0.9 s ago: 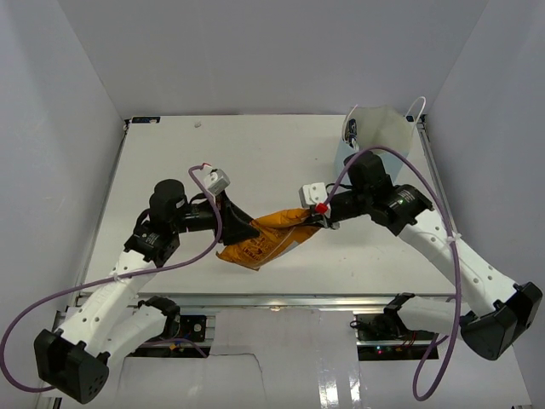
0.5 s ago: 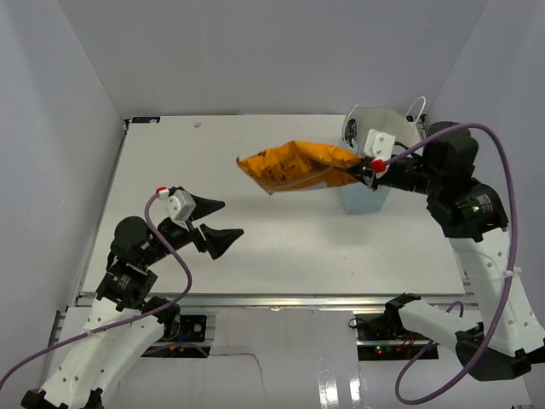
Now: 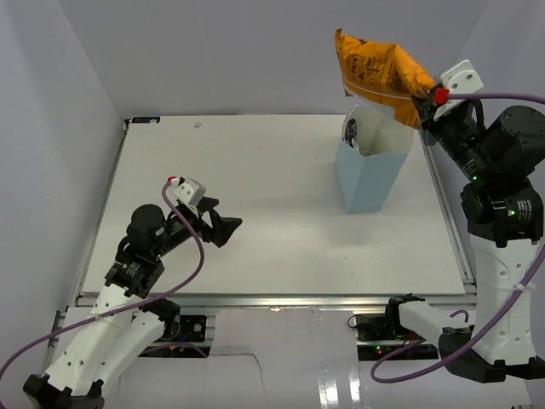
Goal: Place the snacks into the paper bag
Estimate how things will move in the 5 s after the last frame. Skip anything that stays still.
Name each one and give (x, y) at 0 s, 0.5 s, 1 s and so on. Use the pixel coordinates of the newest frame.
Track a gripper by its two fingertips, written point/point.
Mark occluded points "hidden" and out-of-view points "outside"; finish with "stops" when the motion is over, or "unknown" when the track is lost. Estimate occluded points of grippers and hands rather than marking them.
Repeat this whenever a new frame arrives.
orange snack bag: (383, 77) (398, 94) (394, 108) (389, 122) (385, 131) (378, 134) (373, 136) (370, 136) stops
robot's right gripper: (414, 95)/(415, 94) (427, 109)/(428, 109) (413, 124)/(413, 124) (414, 124)/(415, 124) (404, 131)/(404, 131) (371, 141)/(383, 129) (384, 140)/(418, 117) (370, 153)/(388, 136) (374, 143)/(388, 129) (376, 136)/(376, 135) (362, 141)/(364, 139)

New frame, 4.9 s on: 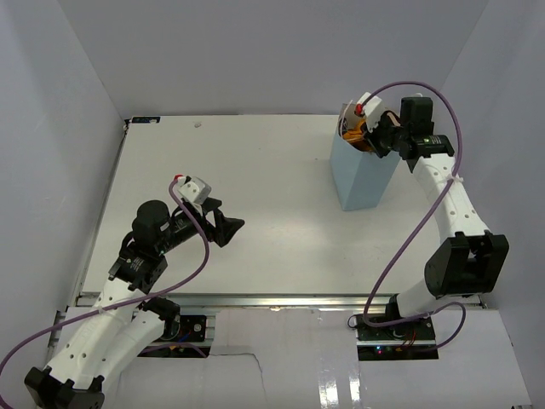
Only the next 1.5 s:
robot's right gripper: (365, 141)/(365, 141) (358, 133)/(381, 113) (348, 212)/(365, 185) (360, 217)/(387, 206)

